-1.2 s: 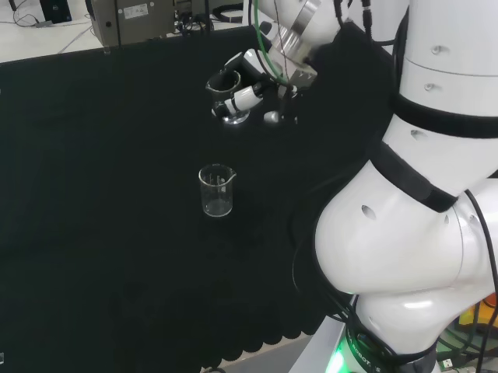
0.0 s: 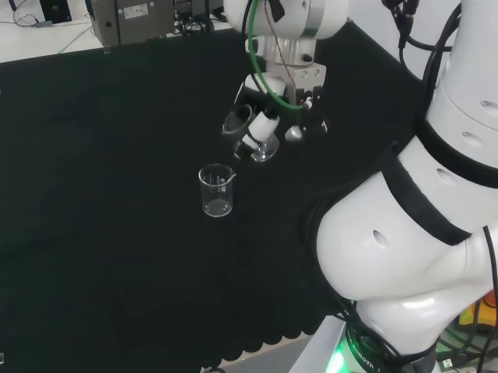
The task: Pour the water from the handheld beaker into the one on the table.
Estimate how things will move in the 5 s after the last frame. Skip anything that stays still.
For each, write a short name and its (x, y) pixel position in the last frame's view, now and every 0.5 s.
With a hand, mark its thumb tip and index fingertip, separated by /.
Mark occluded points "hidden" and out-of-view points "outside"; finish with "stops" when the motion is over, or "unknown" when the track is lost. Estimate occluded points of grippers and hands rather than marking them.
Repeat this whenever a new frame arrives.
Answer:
clear glass beaker: (251, 134) (251, 149) (251, 153) (252, 154) (253, 154) (252, 156) (250, 157) stops
black and white robot hand: (239, 153)/(233, 120) (241, 170)/(233, 136) (243, 174)/(233, 140) (244, 175)/(234, 141) stops

